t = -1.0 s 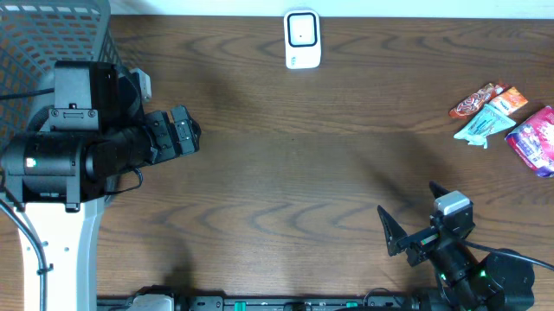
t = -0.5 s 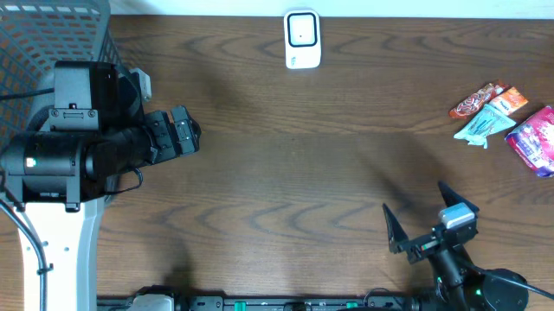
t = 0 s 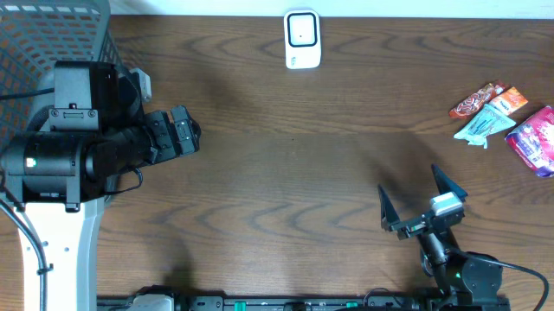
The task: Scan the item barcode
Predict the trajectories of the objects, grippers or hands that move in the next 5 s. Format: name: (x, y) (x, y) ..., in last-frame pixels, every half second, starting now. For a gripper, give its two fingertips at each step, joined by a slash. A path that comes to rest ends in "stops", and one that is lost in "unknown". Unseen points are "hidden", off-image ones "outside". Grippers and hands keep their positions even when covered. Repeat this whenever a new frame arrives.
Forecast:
robot's left gripper: (149, 143)/(198, 129) (149, 144)/(198, 129) (149, 143)/(198, 129) (149, 144)/(198, 129) (149, 144)/(198, 129) (149, 144)/(198, 129) (149, 144)/(198, 129) (149, 144)/(198, 129) (145, 160)/(194, 147) (156, 172)/(200, 166) (160, 182)/(203, 179)
robot's right gripper: (380, 185)/(428, 166) (393, 175)/(441, 168) (390, 180)/(437, 173) stops

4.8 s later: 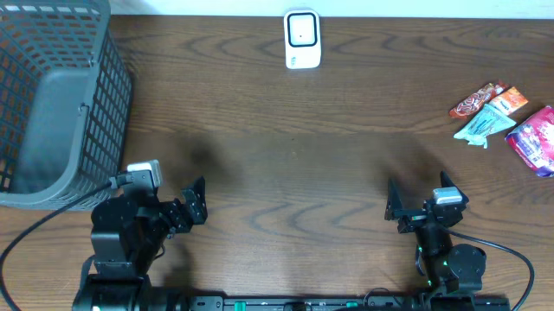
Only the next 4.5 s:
robot's left gripper: (159, 182)/(202, 178) (160, 176)/(203, 176) (154, 164)/(199, 170) (151, 173)/(195, 173) (148, 176)/(193, 176) stops

